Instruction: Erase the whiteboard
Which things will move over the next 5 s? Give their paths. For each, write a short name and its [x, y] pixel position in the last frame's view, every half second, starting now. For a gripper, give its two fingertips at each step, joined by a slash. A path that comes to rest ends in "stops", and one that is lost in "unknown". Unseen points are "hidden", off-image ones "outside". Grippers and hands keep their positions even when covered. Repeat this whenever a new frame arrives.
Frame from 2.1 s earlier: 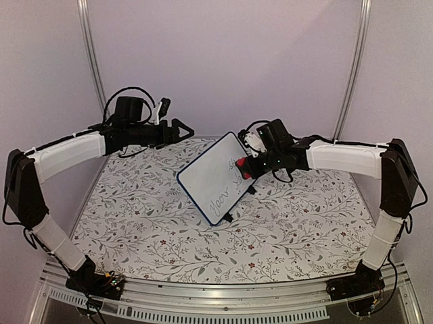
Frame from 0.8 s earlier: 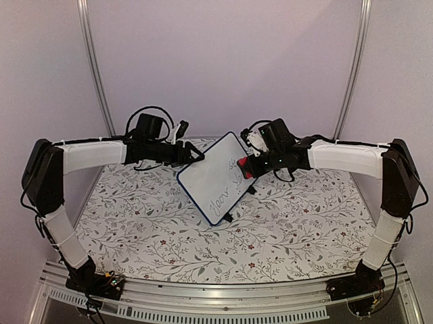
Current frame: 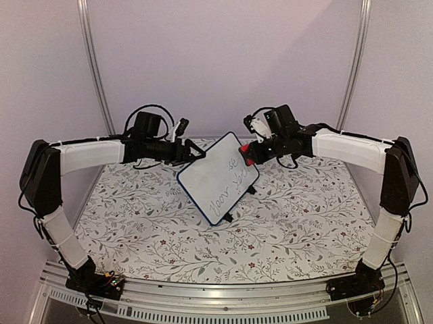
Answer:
red eraser: [247, 155] [249, 153] [249, 159] [246, 156] [242, 156] [237, 164] [238, 174] [235, 173] [235, 174] [235, 170] [238, 171]
robot's right gripper: [246, 154]/[250, 153] [248, 153]/[251, 152] [247, 156]/[251, 155] [248, 158]/[251, 157] [241, 153]/[244, 153] [235, 161]/[238, 160] [236, 173]/[239, 172] [235, 178]/[238, 177] [227, 166]/[230, 165] [236, 180]/[240, 179] [233, 157]/[236, 156]

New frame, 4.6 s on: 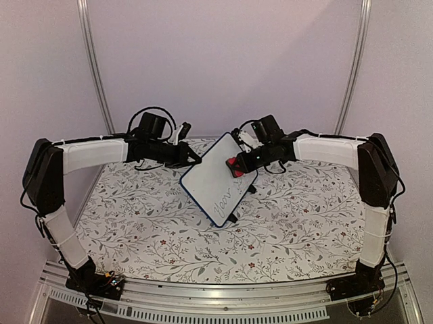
red eraser: [235, 167] [239, 172] [244, 177] [236, 158] [246, 173] [245, 169] [245, 164] [238, 155] [235, 168] [241, 175] [253, 175]
robot's right gripper: [234, 167]/[237, 166] [235, 166]/[238, 165] [242, 177]/[245, 176] [234, 158]/[237, 156] [243, 174]/[246, 173] [239, 158]/[242, 157] [245, 170]/[248, 169] [237, 155]/[240, 154] [234, 167]/[237, 166] [241, 171]/[244, 169] [252, 179]/[256, 177]

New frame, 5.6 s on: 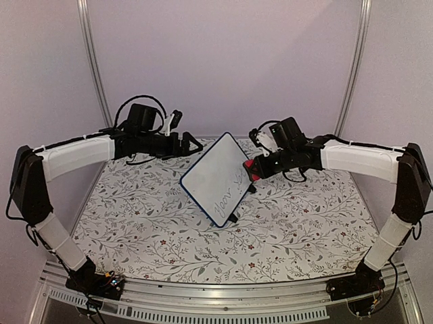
red eraser: [252, 170] [248, 157] [246, 158] [246, 162] [243, 162] [241, 163] [245, 162] [246, 164] [245, 169] [239, 174] [222, 177]
robot's left gripper: [184, 152]/[202, 148] [184, 161]/[196, 161] [189, 166]/[194, 166] [192, 168]/[194, 168] [192, 168]/[193, 168] [192, 168]/[193, 168] [192, 168]/[193, 168] [192, 168]/[193, 168] [192, 167]/[195, 167] [180, 160]/[192, 159] [179, 174]/[189, 174]
robot's right gripper: [251, 170]/[254, 168] [247, 157]/[251, 156] [245, 157]/[249, 156] [244, 161]/[248, 161] [241, 161]/[244, 161] [238, 162]/[242, 162] [245, 161]/[249, 160] [239, 167]/[243, 166] [236, 171]/[240, 170] [240, 182]/[244, 180] [219, 199]/[223, 197]

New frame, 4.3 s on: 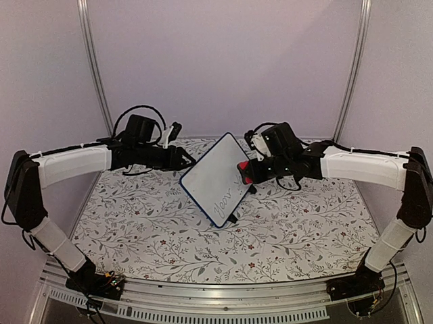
red eraser: [246, 172] [228, 176] [211, 179] [197, 181] [200, 174] [198, 174] [192, 182] [198, 196] [208, 209] [210, 207] [211, 205]
robot's left gripper: [186, 163]/[194, 162] [178, 168]/[190, 168] [181, 177]/[189, 177] [182, 176]/[185, 176] [181, 175]/[185, 175] [180, 174]/[185, 173] [179, 172]/[183, 171] [177, 171]/[182, 170] [177, 171]/[182, 169] [177, 171]/[180, 170] [179, 172]/[179, 172]
robot's right gripper: [244, 172]/[248, 171] [229, 196]/[232, 193] [201, 191]/[204, 188] [197, 181]/[200, 178] [202, 170]/[206, 167] [199, 172]/[202, 169] [188, 182]/[192, 179] [196, 197]/[200, 194] [209, 213]/[212, 210] [207, 204]/[211, 202] [211, 202]/[214, 199]

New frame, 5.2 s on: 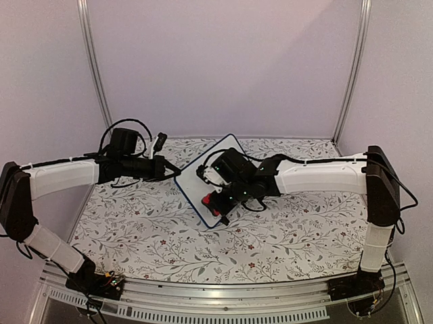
red eraser: [212, 205] [217, 211] [220, 218] [218, 218] [216, 219] [211, 216] [204, 207] [213, 215] [218, 217] [222, 217] [224, 217]
robot's right gripper: [211, 205]/[215, 202] [215, 211]/[219, 208] [219, 218]/[222, 215] [208, 205]/[211, 202] [212, 216]/[215, 213] [214, 220]/[217, 217] [200, 202]/[203, 199] [209, 213]/[212, 210] [221, 218]/[223, 214] stops

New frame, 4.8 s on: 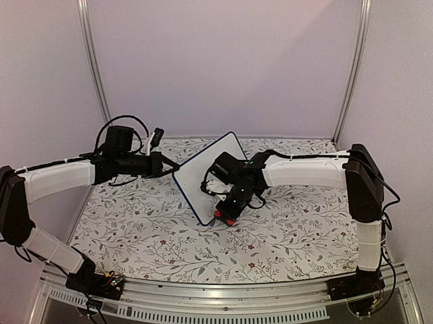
red eraser: [225, 217] [222, 218] [219, 219] [216, 217] [213, 211] [215, 212] [218, 215] [216, 215] [214, 213] [213, 214] [215, 217]
robot's right gripper: [223, 217]/[226, 214] [219, 218]/[221, 215] [217, 220]/[220, 217] [216, 217]/[219, 214] [211, 208]/[214, 204] [215, 218]/[218, 214] [218, 217]/[221, 214] [216, 217]/[218, 213] [210, 211]/[213, 207] [211, 215]/[214, 211] [214, 218]/[216, 215]

